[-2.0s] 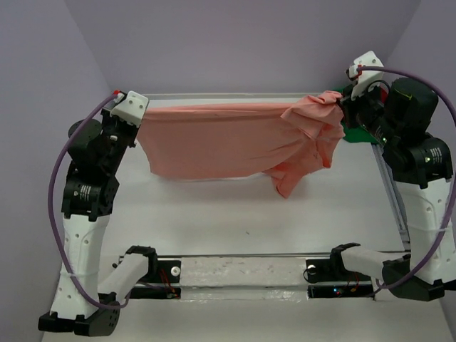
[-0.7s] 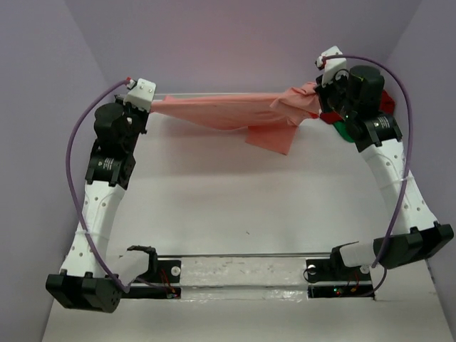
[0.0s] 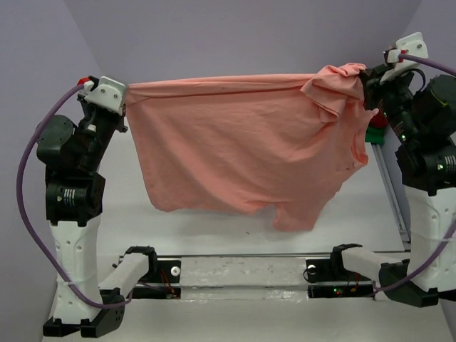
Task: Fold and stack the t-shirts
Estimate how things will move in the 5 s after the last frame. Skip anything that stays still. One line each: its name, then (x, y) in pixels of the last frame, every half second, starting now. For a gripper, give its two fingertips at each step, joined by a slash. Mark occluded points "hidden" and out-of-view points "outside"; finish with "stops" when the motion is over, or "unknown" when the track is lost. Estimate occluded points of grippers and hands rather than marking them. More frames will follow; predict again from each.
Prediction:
salmon pink t-shirt: (249, 144) (252, 172) stops
robot's left gripper: (125, 84)/(125, 84) (156, 105)/(161, 107) (160, 90)/(183, 102) (153, 125)/(174, 138) (149, 134)/(171, 145) (149, 135)/(171, 147) stops
robot's right gripper: (363, 67)/(363, 67) (297, 111)/(306, 106) (302, 107)/(325, 96) (305, 144)/(316, 139) (292, 129)/(300, 126) (284, 140)/(290, 136) (284, 148)/(290, 144) (286, 147)/(293, 142) (290, 147)/(290, 147) (289, 139)/(289, 139) (288, 116)/(288, 116)

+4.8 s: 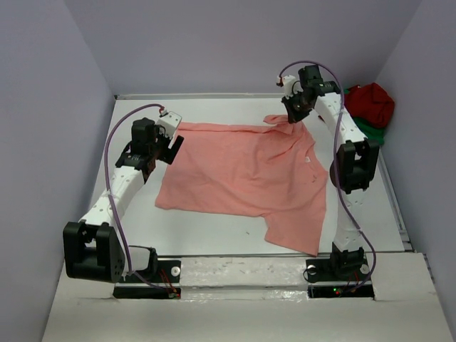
salmon pink t-shirt: (253, 176) (253, 175) (254, 174) (254, 172) (254, 172) (254, 172) (254, 172) (254, 172) (253, 171) (250, 170) (237, 166)
robot's left gripper: (149, 138)/(171, 150) (150, 141)/(171, 152) (150, 142)/(171, 154) (149, 143)/(170, 154) (151, 143)/(171, 155) (176, 129)/(192, 142) (182, 123)/(195, 134) (188, 130)/(200, 138) (185, 129)/(199, 135) (180, 128)/(195, 133) (159, 129)/(177, 133)
robot's right gripper: (289, 122)/(289, 122) (284, 113)/(284, 113) (289, 100)/(289, 100) (280, 113)/(293, 103) (280, 104)/(298, 89) (319, 130)/(344, 115) (333, 159)/(359, 148) (331, 159)/(355, 149) stops

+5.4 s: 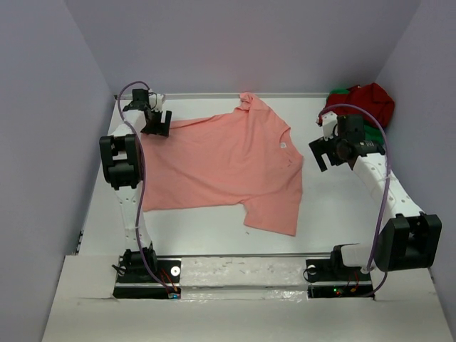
robot's left gripper: (149, 134)/(168, 136) (143, 128)/(163, 130) (137, 156)/(159, 161) (132, 172)/(154, 177) (129, 177)/(151, 182) (127, 179)/(150, 185) (133, 198)/(152, 204) (139, 215)/(153, 219) (136, 211)/(150, 214) (142, 209)/(142, 209) (139, 193)/(139, 193)
robot's right gripper: (322, 163)/(346, 152) (308, 165)/(327, 156) (298, 177)/(309, 172) (292, 187)/(303, 184) (294, 188)/(294, 188) (297, 187)/(297, 187) (299, 186)/(299, 186) (300, 183)/(300, 183) stops

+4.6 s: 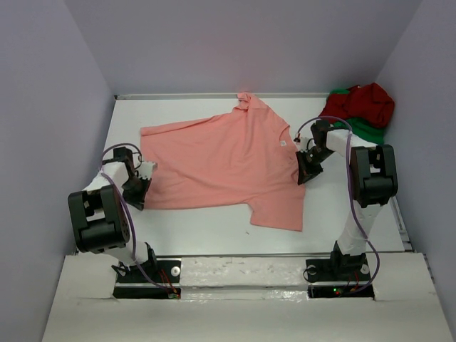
salmon pink t-shirt: (227, 162) (230, 158) (230, 154) (229, 150) (227, 140) (221, 116) (238, 129) (234, 153) (231, 113) (253, 110) (254, 160)
robot's left gripper: (142, 208)/(142, 208) (139, 192)/(139, 192) (138, 187)/(138, 187) (139, 186)/(139, 186) (130, 161)/(130, 161) (109, 79)/(109, 79) (112, 100)/(112, 100) (124, 89)/(124, 89) (133, 65)/(133, 65) (134, 120)/(147, 127) (145, 152)/(164, 171)
robot's right gripper: (300, 183)/(300, 183) (304, 181)/(304, 181) (304, 165)/(304, 165) (299, 157)/(299, 157) (300, 141)/(300, 141) (322, 67)/(322, 67) (365, 77)/(365, 77) (338, 74)/(338, 74) (322, 61)/(322, 61) (328, 106)/(352, 95) (325, 133)/(352, 121)

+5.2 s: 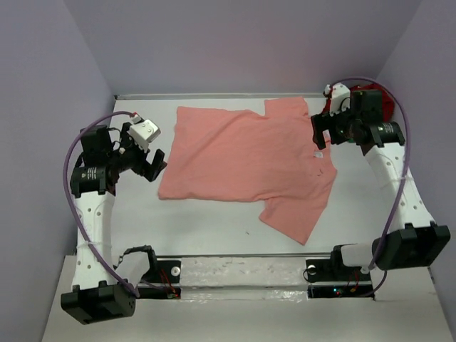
robot's left gripper: (148, 145)/(167, 163) (165, 159)/(182, 171) (161, 170)/(179, 181) (157, 171)/(175, 182) (154, 169)/(173, 180) (153, 169)/(172, 180) (152, 170)/(171, 180) (150, 175)/(170, 186) (157, 192)/(171, 201) (157, 196)/(168, 203) (158, 196)/(168, 203)
robot's right gripper: (313, 139)/(336, 128) (316, 160)/(328, 156) (321, 187)/(333, 183) (321, 202)/(332, 199) (318, 201)/(327, 199) (322, 199)/(332, 197) (323, 203)/(328, 201) (324, 202)/(324, 202) stops

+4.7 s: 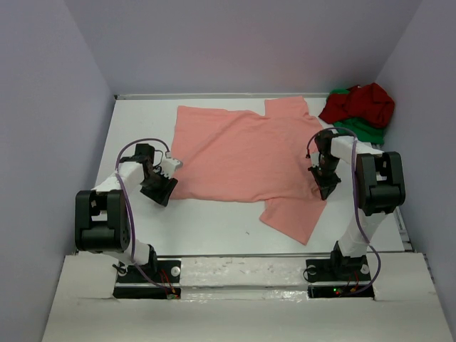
salmon pink t-shirt: (254, 160) (254, 160) (254, 160) (255, 158) (255, 156) (255, 153) (256, 152) (255, 148) stops
robot's left gripper: (157, 198)/(167, 205) (159, 195)/(166, 200) (163, 196)/(163, 196) (156, 187)/(156, 187) (152, 178)/(152, 178) (156, 177)/(156, 177) (156, 173)/(156, 173) (157, 166)/(157, 166) (158, 162)/(158, 162) stops
robot's right gripper: (324, 199)/(324, 199) (324, 198)/(324, 198) (324, 198)/(324, 198) (326, 196)/(326, 196) (328, 189)/(328, 189) (327, 179)/(327, 179) (326, 175)/(326, 175) (326, 168)/(326, 168) (323, 162)/(323, 162) (322, 160)/(322, 160) (316, 160)/(329, 157)

